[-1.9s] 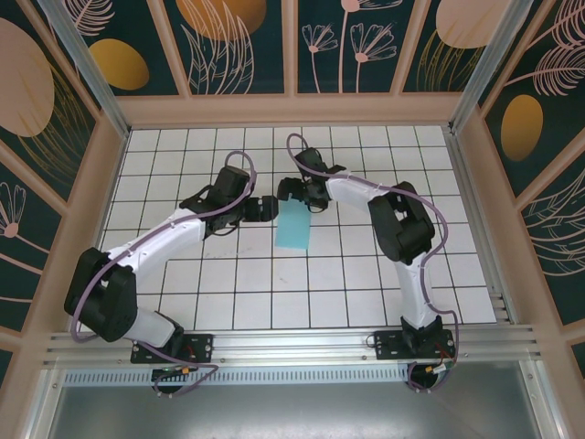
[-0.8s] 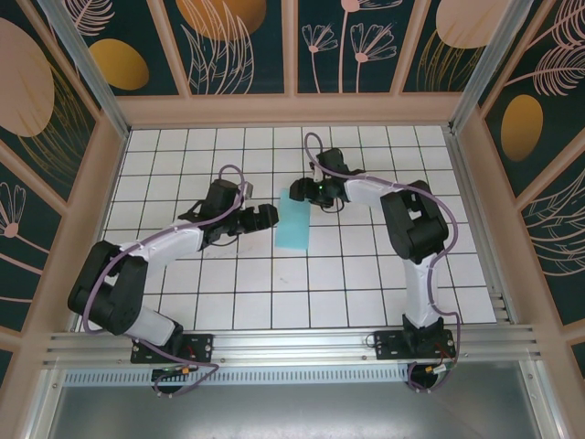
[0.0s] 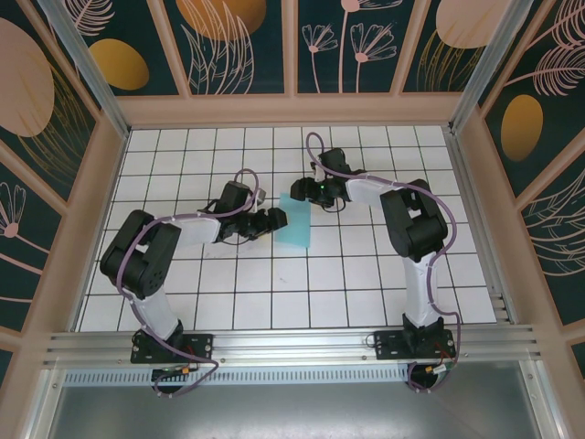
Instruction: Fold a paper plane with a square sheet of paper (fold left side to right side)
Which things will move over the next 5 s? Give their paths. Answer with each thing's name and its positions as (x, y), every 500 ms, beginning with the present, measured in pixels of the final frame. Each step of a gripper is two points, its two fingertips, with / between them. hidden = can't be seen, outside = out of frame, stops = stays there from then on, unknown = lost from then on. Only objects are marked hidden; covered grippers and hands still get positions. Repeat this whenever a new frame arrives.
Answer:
robot's left gripper: (271, 229)/(286, 222) (281, 227)/(287, 224) (283, 228)/(283, 227) (285, 227)/(285, 227) (285, 228)/(285, 227) (285, 227)/(285, 227) (284, 228)/(286, 226) (266, 212)/(276, 205) (294, 197)/(301, 194) (294, 207)/(300, 204) (295, 207)/(300, 205)
robot's right gripper: (293, 196)/(309, 200) (293, 196)/(309, 200) (301, 198)/(322, 199) (289, 256)/(308, 238) (277, 256)/(294, 235) (280, 246)/(288, 235) (284, 240)/(284, 239) (284, 241)/(284, 240) (284, 243)/(284, 242) (287, 243)/(287, 242) (295, 231)/(295, 230)

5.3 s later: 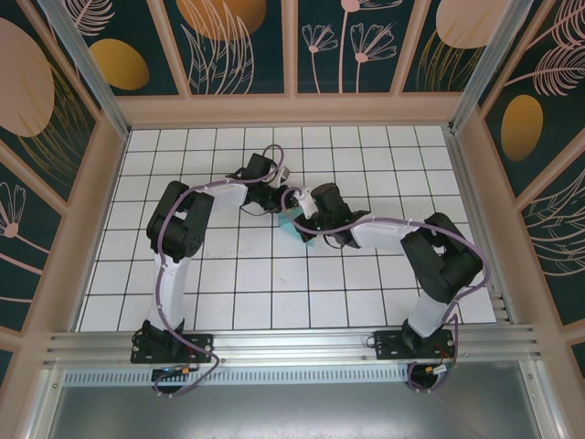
robot's left gripper: (295, 207)/(300, 205) (295, 207)/(301, 205) (295, 207)/(301, 205) (295, 207)/(301, 205) (295, 207)/(301, 205) (283, 200)/(291, 197) (286, 209)/(291, 207) (292, 221)/(297, 220) (291, 224)/(296, 222) stops
robot's right gripper: (296, 222)/(296, 221) (301, 224)/(302, 224) (305, 224)/(306, 224) (307, 223)/(308, 222) (308, 224)/(308, 224) (308, 224)/(308, 224) (308, 224)/(308, 224) (308, 224)/(308, 224) (308, 224)/(308, 224) (308, 224)/(308, 224) (309, 210)/(316, 208)

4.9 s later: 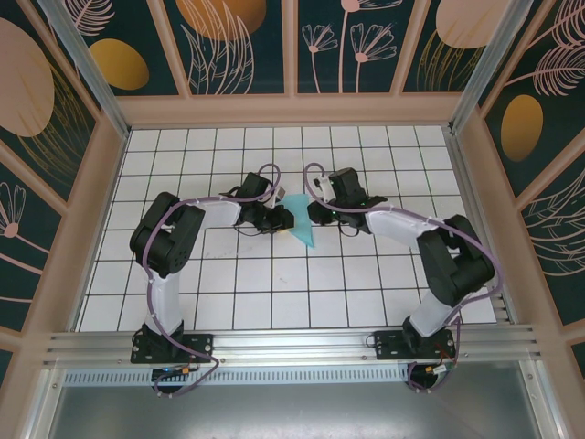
robot's left gripper: (289, 227)/(293, 226) (289, 227)/(293, 226) (289, 227)/(293, 226) (289, 227)/(293, 226) (289, 227)/(293, 226) (289, 227)/(293, 226) (289, 227)/(293, 226) (289, 227)/(294, 226) (292, 224)/(297, 222) (302, 235)/(306, 234) (301, 237)/(305, 236)
robot's right gripper: (311, 211)/(318, 209) (300, 228)/(305, 227) (300, 238)/(304, 238) (303, 242)/(306, 241) (305, 244)/(308, 244) (312, 252)/(315, 252) (303, 237)/(306, 237) (309, 246)/(310, 246) stops

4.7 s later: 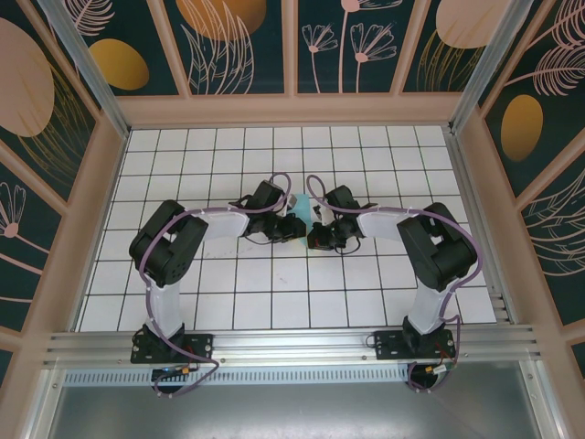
robot's left gripper: (302, 236)/(306, 235) (300, 237)/(304, 235) (290, 225)/(295, 224) (288, 222)/(293, 220) (288, 222)/(293, 220) (277, 210)/(285, 209) (258, 195)/(272, 192) (263, 214)/(276, 208) (268, 216)/(280, 210) (278, 219)/(289, 214) (288, 213)/(291, 212)
robot's right gripper: (310, 246)/(310, 246) (310, 246)/(310, 247) (310, 246)/(311, 246) (309, 244)/(310, 244) (311, 245)/(312, 245) (312, 245)/(312, 245) (314, 248)/(318, 248) (304, 229)/(315, 229) (313, 223)/(316, 223) (313, 223)/(315, 223) (319, 219)/(331, 218)

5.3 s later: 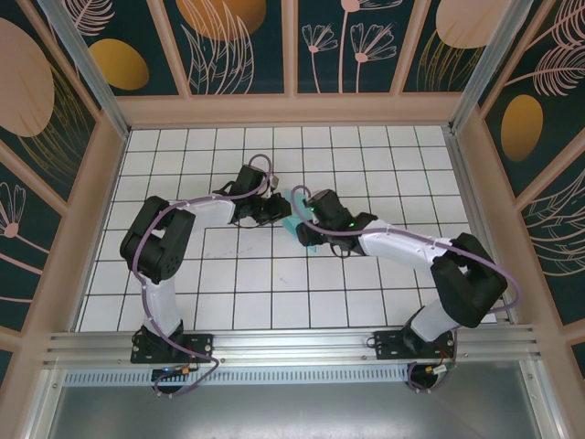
robot's left gripper: (289, 214)/(291, 213) (289, 214)/(292, 213) (290, 213)/(292, 211) (290, 210)/(294, 208) (274, 195)/(284, 190) (277, 207)/(286, 203) (290, 220)/(300, 216) stops
robot's right gripper: (304, 231)/(320, 225) (300, 238)/(316, 230) (301, 239)/(313, 233) (303, 238)/(308, 235) (303, 237)/(305, 237) (307, 237)/(309, 236) (305, 237)/(307, 237) (305, 237)/(307, 237) (302, 236)/(309, 236) (310, 213)/(317, 215) (306, 214)/(311, 216)

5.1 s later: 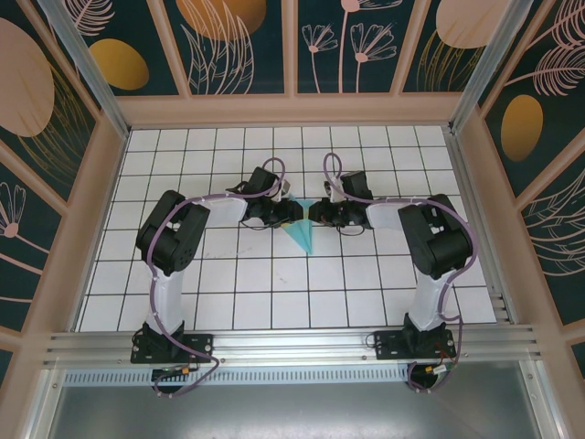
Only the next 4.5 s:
robot's right gripper: (307, 215)/(310, 216) (310, 220)/(311, 220) (311, 220)/(312, 220) (311, 221)/(312, 221) (311, 221)/(312, 222) (310, 221)/(311, 221) (310, 221)/(311, 222) (310, 221)/(311, 221) (313, 209)/(320, 210) (299, 233)/(305, 234)

